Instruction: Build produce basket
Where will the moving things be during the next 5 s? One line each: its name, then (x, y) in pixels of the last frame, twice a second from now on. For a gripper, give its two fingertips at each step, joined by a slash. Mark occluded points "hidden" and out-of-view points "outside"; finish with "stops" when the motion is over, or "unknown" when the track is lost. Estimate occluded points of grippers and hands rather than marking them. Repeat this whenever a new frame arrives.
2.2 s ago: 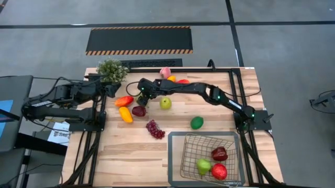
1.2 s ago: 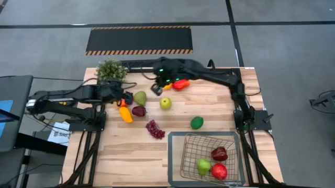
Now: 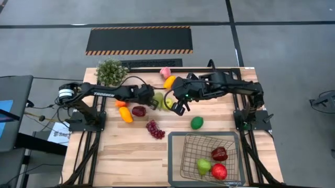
olive green pear: (158, 100) (164, 97) (159, 98) (155, 99) (160, 98) (161, 97) (160, 97) (155, 98) (153, 99) stops
yellow-green apple: (167, 104) (174, 104) stops
robot's left gripper: (154, 100)/(154, 100) (163, 104)/(163, 104) (134, 89)/(136, 90) (124, 85)/(132, 88) (125, 86)/(133, 90) (125, 86)/(133, 90) (125, 86)/(132, 90) (125, 86)/(132, 90) (130, 94)/(137, 99) (139, 99)/(141, 101) (147, 100)/(147, 100)
robot's right gripper: (174, 94)/(174, 94) (183, 88)/(186, 85) (161, 89)/(170, 82) (155, 94)/(162, 86) (154, 99)/(163, 92) (157, 100)/(165, 94) (157, 103)/(165, 97) (156, 105)/(163, 99) (155, 103)/(161, 96) (157, 109)/(162, 101) (158, 110)/(162, 101)

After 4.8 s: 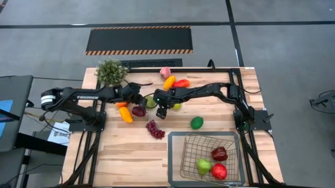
olive green pear: (150, 102) (156, 100) (161, 98) (164, 97) (169, 97) (172, 97) (175, 105) hidden hidden hidden (192, 163)
red-orange mango: (124, 101) (125, 99) (124, 97) (123, 95) (122, 95) (122, 95) (122, 95) hidden hidden hidden hidden
robot's left gripper: (144, 98)/(144, 98) (152, 100)/(152, 100) (152, 100)/(152, 100) (152, 100)/(152, 100) (152, 101)/(152, 101) (153, 100)/(153, 100) (148, 94)/(148, 94) (145, 96)/(145, 96) stops
robot's right gripper: (159, 112)/(163, 103) (158, 108)/(161, 99) (158, 101)/(162, 91) (161, 103)/(166, 93) (163, 103)/(168, 94) (163, 101)/(168, 94) (173, 114)/(176, 104) (193, 161)/(194, 148) (192, 168)/(193, 156) (188, 165)/(189, 154) (188, 166)/(189, 154)

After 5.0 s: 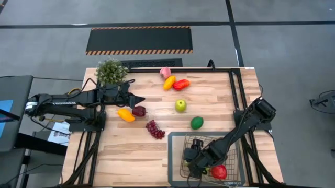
yellow-green apple: (181, 105) (181, 105) (181, 105) (181, 105) (181, 105) (180, 105) (179, 104) (182, 104) (190, 119) (194, 145) (195, 149)
robot's right gripper: (188, 166)/(189, 154) (188, 169)/(190, 156) (189, 171)/(191, 157) (186, 140)/(189, 126) (180, 108)/(187, 97) (176, 110)/(182, 100) (176, 109)/(181, 100) (176, 107)/(181, 100) (186, 123)/(189, 115) (192, 151)/(196, 140) (194, 153)/(196, 142)

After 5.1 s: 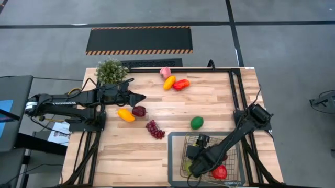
dark green lime: (197, 123) (197, 123) (197, 123) (197, 123) (197, 123) (197, 123) (196, 123) (193, 120) (192, 116) (192, 117) (195, 130)
robot's right gripper: (193, 153)/(196, 142) (193, 153)/(195, 142) (192, 155)/(195, 142) (191, 144)/(195, 130) (193, 108)/(203, 102) (193, 118)/(204, 117) (193, 118)/(204, 121) (189, 119)/(199, 122) (189, 115)/(198, 117) (186, 113)/(194, 114) (190, 126)/(197, 124)

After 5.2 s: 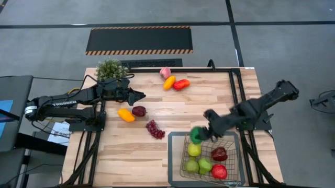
dark green lime: (197, 135) (209, 157) (210, 154) (208, 151) stops
robot's left gripper: (144, 94)/(146, 95) (144, 93)/(146, 94) (144, 92)/(145, 93) (143, 91)/(145, 93) (143, 91)/(145, 93) (144, 94)/(145, 95) (139, 91)/(139, 92) (136, 92)/(138, 95) (134, 88)/(136, 90) stops
robot's right gripper: (196, 139)/(203, 136) (208, 161)/(215, 156) (209, 160)/(216, 153) (208, 159)/(214, 151) (207, 159)/(215, 150) (196, 151)/(203, 141) (179, 110)/(188, 103) (177, 92)/(183, 84) (161, 74)/(170, 69) (158, 67)/(170, 67) (159, 65)/(170, 66)

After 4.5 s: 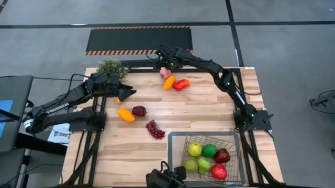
yellow mango: (169, 83) (169, 83) (169, 83) (169, 83) (170, 83) (173, 86) (174, 87) (172, 87) (170, 91) (168, 95) (166, 98)
red mango: (181, 85) (181, 85) (181, 85) (181, 85) (182, 85) (186, 87) (187, 88) (185, 89) (189, 91) (193, 94) (195, 95)
pink peach: (165, 73) (165, 73) (165, 73) (165, 73) (167, 73) (174, 76) (177, 77) (177, 78) (178, 84) (180, 90) (181, 94)
robot's left gripper: (133, 87)/(136, 91) (133, 88)/(136, 92) (143, 84)/(146, 88) (161, 71)/(167, 75) (162, 67)/(169, 71) (173, 82)/(177, 86) (174, 80)/(177, 85) (169, 67)/(173, 69) (176, 74)/(178, 76) (174, 83)/(176, 85) (173, 103)/(174, 106)
robot's right gripper: (158, 67)/(170, 67) (159, 65)/(170, 66) (157, 70)/(167, 69) (183, 70)/(194, 66) (185, 79)/(195, 73) (181, 83)/(192, 77) (186, 81)/(198, 75) (186, 81)/(198, 75) (185, 86)/(197, 80) (185, 91)/(196, 84) (184, 94)/(196, 87)

